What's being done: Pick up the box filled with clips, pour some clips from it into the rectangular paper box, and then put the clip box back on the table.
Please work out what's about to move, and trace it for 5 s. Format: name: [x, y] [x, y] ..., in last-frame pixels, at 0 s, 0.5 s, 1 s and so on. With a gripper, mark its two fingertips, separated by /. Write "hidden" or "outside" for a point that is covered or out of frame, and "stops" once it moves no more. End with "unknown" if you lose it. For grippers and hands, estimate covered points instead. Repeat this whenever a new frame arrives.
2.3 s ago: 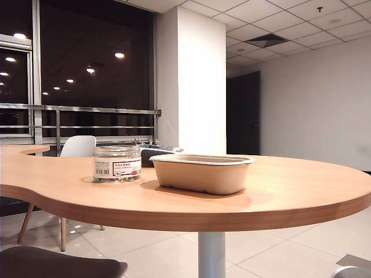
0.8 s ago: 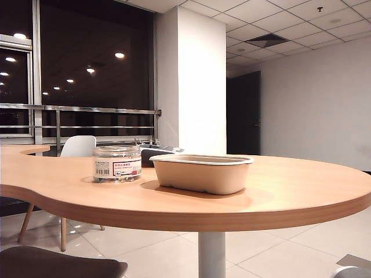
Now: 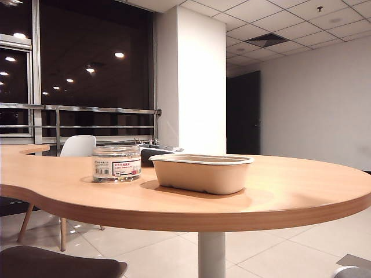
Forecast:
clear plastic clip jar: [117, 164] [117, 164] [117, 164] [117, 164] [115, 165] [112, 165] [112, 166] [111, 167] [114, 163] [125, 138] [151, 105]
robot's left gripper: [9, 2]/[12, 1] [38, 61]/[46, 58] [63, 95]/[86, 86] [78, 141]/[103, 133] [80, 165]/[105, 158] [86, 167]/[102, 163] [93, 167]/[101, 165] [94, 168]/[102, 167] [98, 170]/[99, 170] [100, 163]/[100, 163] [134, 107]/[135, 106]
robot's right gripper: outside outside outside [313, 2]/[313, 2] [312, 2]/[312, 2] stops

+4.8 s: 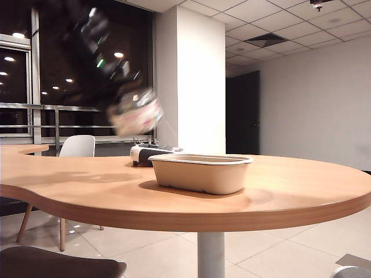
clear plastic clip jar: [135, 113] [172, 96] [198, 105] [204, 116] [204, 110] [203, 122] [206, 112] [199, 98] [205, 107] [200, 118] [193, 103]
robot's left gripper: [119, 122]/[119, 122] [159, 99]/[159, 99] [186, 99]/[186, 99] [182, 89]/[183, 89] [191, 101]/[191, 101] [187, 93]/[187, 93] [191, 94]/[191, 94] [181, 96]/[181, 96] [189, 96]/[189, 96] [190, 95]/[190, 95] [194, 70]/[194, 70]
robot's right gripper: [312, 2]/[312, 2] [307, 1]/[307, 1] [308, 1]/[308, 1] [308, 2]/[308, 2] [308, 2]/[308, 2] [308, 2]/[308, 2] [308, 3]/[308, 3] [307, 16]/[307, 16] stops

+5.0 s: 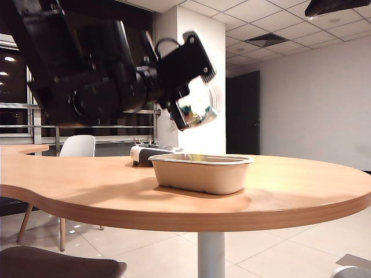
clear plastic clip jar: [192, 102] [205, 130] [199, 123] [201, 110] [211, 108] [220, 114] [215, 117] [210, 119] [122, 121] [110, 163] [117, 167]
robot's left gripper: [194, 68]/[194, 69] [203, 100]/[203, 100] [189, 110]/[189, 110] [187, 76]/[187, 76] [194, 99]/[194, 99] [196, 103]/[196, 103] [198, 97]/[198, 97] [201, 94]/[201, 94] [87, 114]/[87, 114] [92, 164]/[99, 163] [95, 148]/[108, 147]
robot's right gripper: [307, 15]/[307, 15] [305, 17]/[305, 17] [305, 18]/[305, 18] [305, 18]/[305, 18] [305, 18]/[305, 18] [305, 19]/[305, 19] [306, 24]/[306, 24] stops

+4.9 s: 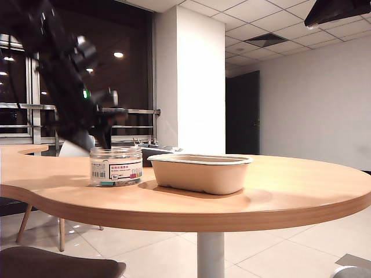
robot's left gripper: [96, 153]/[108, 151] [99, 115]/[103, 115] [77, 52]/[77, 52] [4, 59]/[4, 59] outside outside outside outside stops
robot's right gripper: [306, 24]/[306, 24] [304, 12]/[304, 12] outside outside outside outside outside outside outside outside outside

